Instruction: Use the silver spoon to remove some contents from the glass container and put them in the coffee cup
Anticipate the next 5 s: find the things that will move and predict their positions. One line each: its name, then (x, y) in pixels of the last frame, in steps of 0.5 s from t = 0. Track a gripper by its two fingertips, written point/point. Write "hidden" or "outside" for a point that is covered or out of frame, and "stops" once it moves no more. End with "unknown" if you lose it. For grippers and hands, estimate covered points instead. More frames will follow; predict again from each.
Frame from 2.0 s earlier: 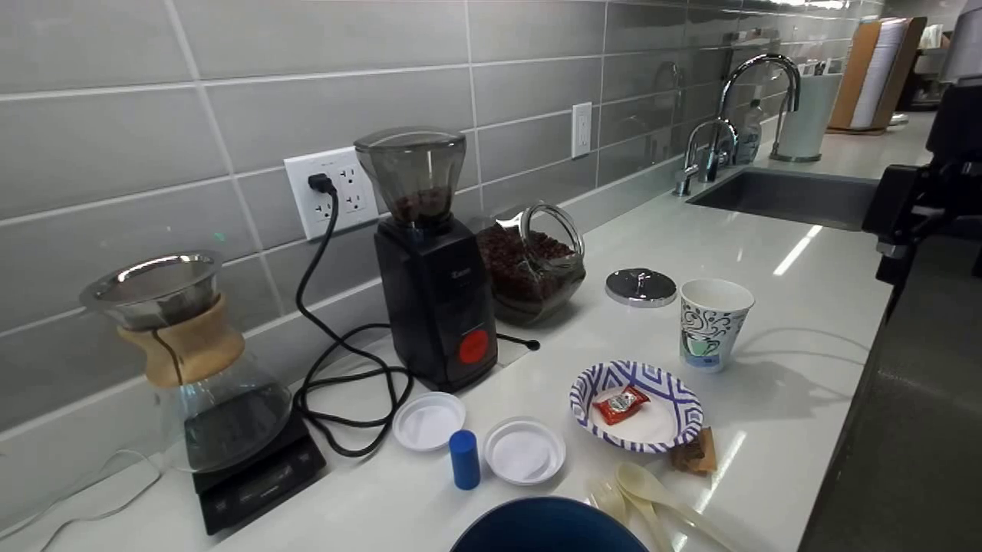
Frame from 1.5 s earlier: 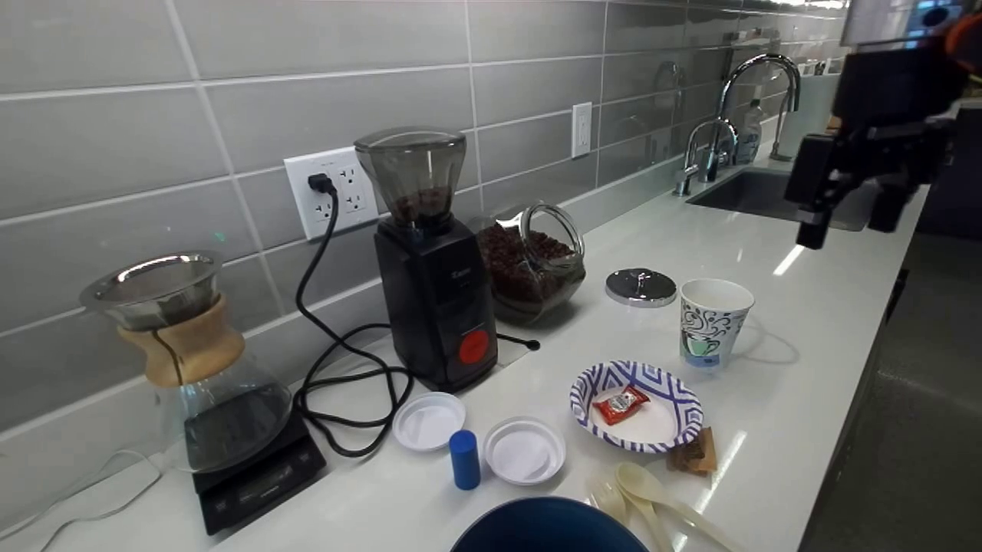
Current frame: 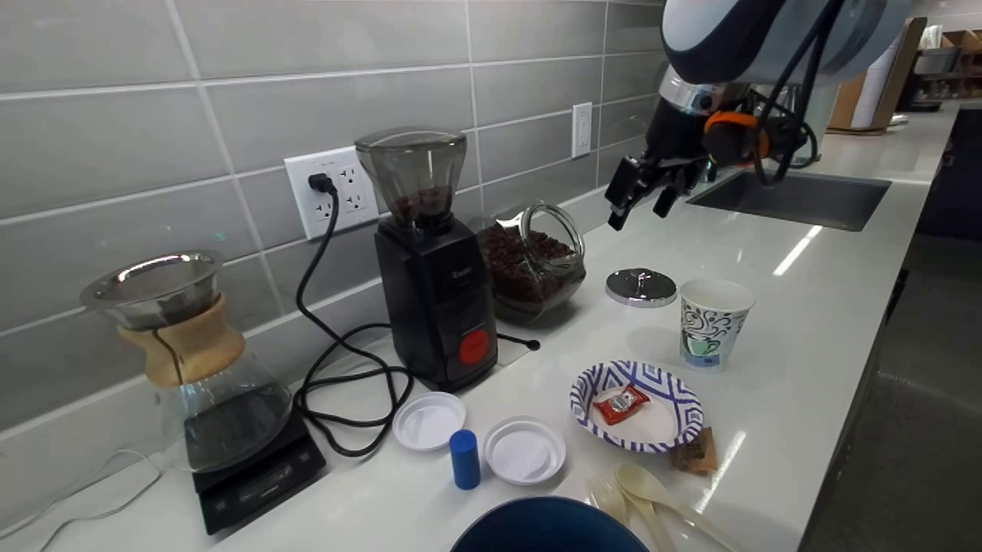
gripper: (658, 216)/(616, 227) (642, 241)/(594, 238) (620, 258)/(572, 247) (615, 270)/(568, 257) (618, 272)/(570, 258) (619, 274)/(571, 260) (631, 270)/(581, 257) (629, 260)/(579, 246) (620, 261)/(570, 244) (620, 268)/(570, 250) (614, 277)/(566, 258)

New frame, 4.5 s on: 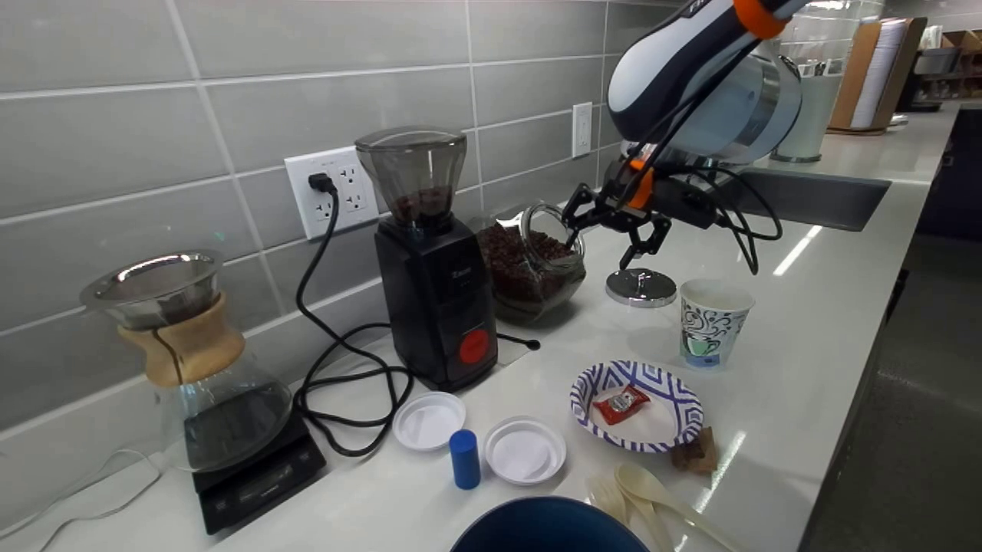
gripper: (620, 267)/(570, 249) (615, 277)/(567, 258) (613, 281)/(565, 261) (613, 283)/(566, 261) (609, 280)/(568, 261) (587, 267)/(570, 259) (585, 263)/(574, 258) (578, 253)/(575, 252) (573, 248)/(571, 247) stops

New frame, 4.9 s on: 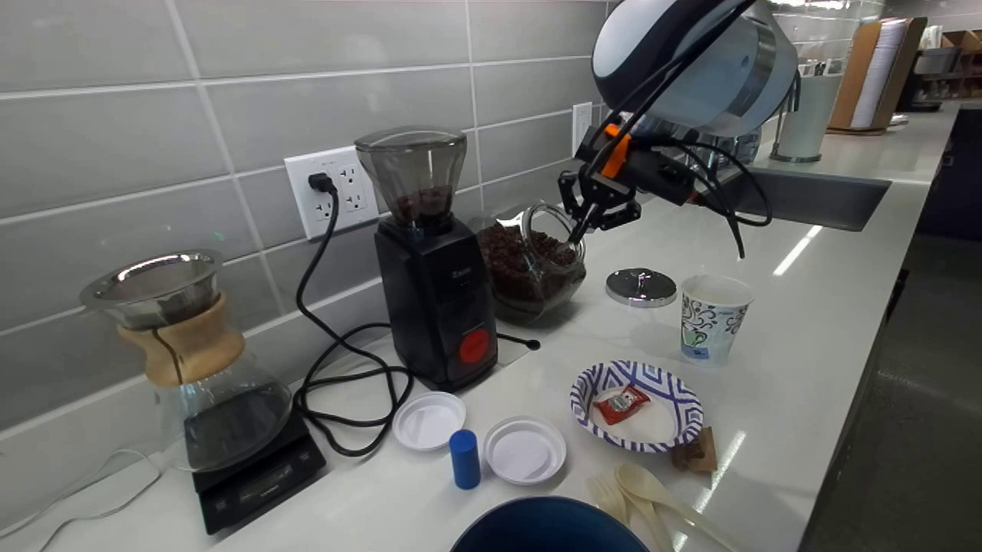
gripper: (575, 241)/(573, 240) (583, 245)/(581, 244) (589, 252)/(587, 250) (591, 258)/(590, 256) (609, 269)/(586, 255) (613, 256)/(569, 223) (650, 256)/(609, 213) (656, 248)/(612, 208) (674, 243)/(634, 204) (655, 253)/(620, 216) (632, 259)/(600, 223)

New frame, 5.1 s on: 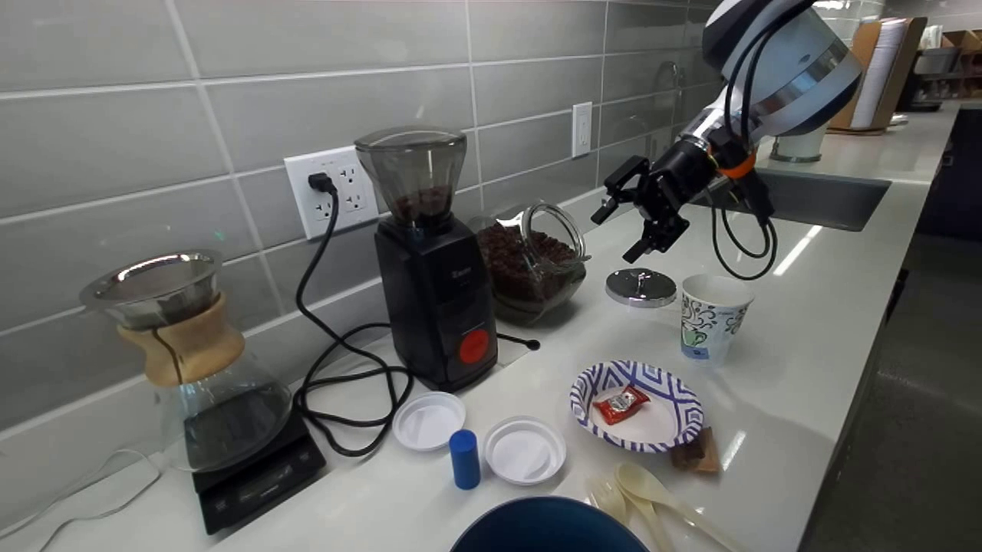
silver spoon: (557, 268) (557, 268) (557, 268) (556, 268) (555, 268) (553, 267) (547, 267) (548, 260) (558, 249) (580, 229) (615, 221)
gripper: (626, 260)/(596, 224) (606, 270)/(583, 239) (589, 270)/(574, 248) (582, 265)/(574, 251) (580, 263)/(575, 256) (576, 262)/(575, 260) (571, 261)/(571, 260) (569, 255)/(568, 253) (583, 245)/(582, 243) (608, 230)/(608, 228) (650, 218)/(650, 216)

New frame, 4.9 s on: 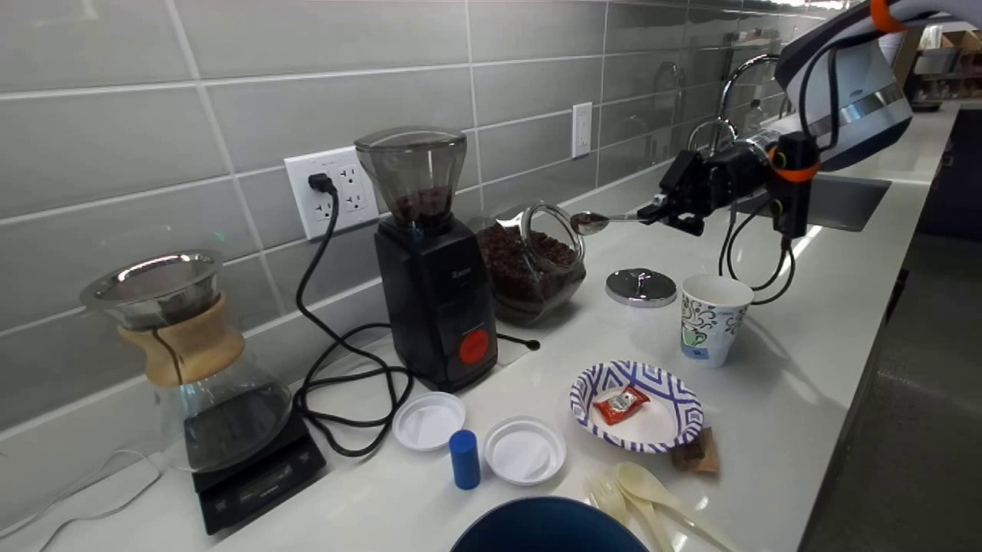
silver spoon: (608, 221) (660, 223) (707, 238) (737, 259) (741, 268) (751, 271) (749, 276) (746, 282) (755, 285) (751, 283) (739, 278)
gripper: (643, 219)/(643, 217) (703, 220)/(703, 218) (764, 230)/(764, 227) (789, 254)/(789, 252) (789, 263)/(789, 261) (802, 262)/(800, 260) (790, 265)/(789, 264) (781, 266)/(779, 265) (788, 270)/(786, 270) (781, 263)/(779, 263) (763, 259)/(761, 260)

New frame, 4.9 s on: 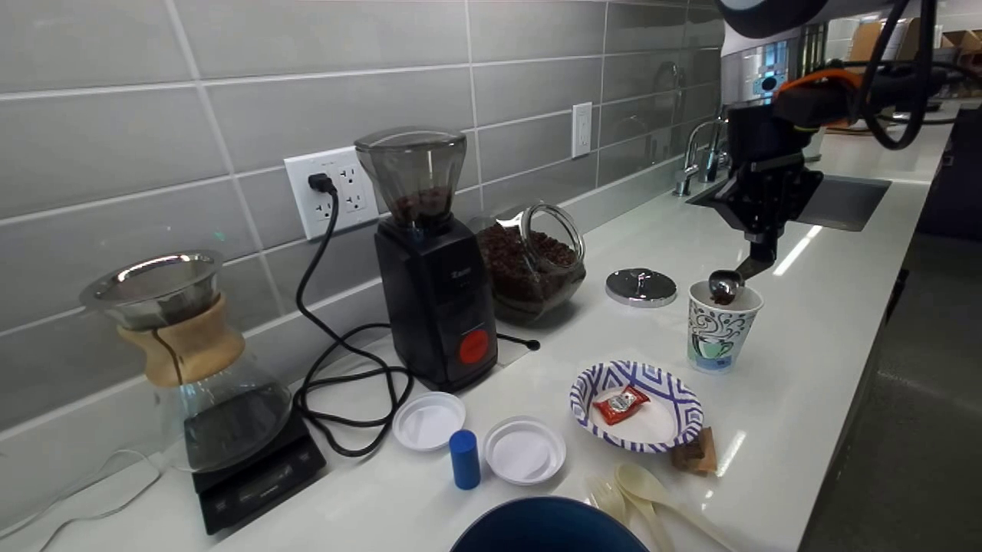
silver spoon: (738, 278) (744, 279) (749, 264) (738, 243) (727, 223) (690, 210) (624, 207) (586, 217) (568, 230) (561, 255) (552, 262)
gripper: (765, 259)/(763, 259) (768, 259)/(766, 260) (770, 249)/(767, 250) (747, 242)/(745, 243) (773, 191)/(770, 190) (709, 207)/(707, 206) (632, 195)/(631, 193) (616, 213)/(615, 211) (594, 225)/(593, 223) (586, 248)/(584, 247) (576, 253)/(575, 252)

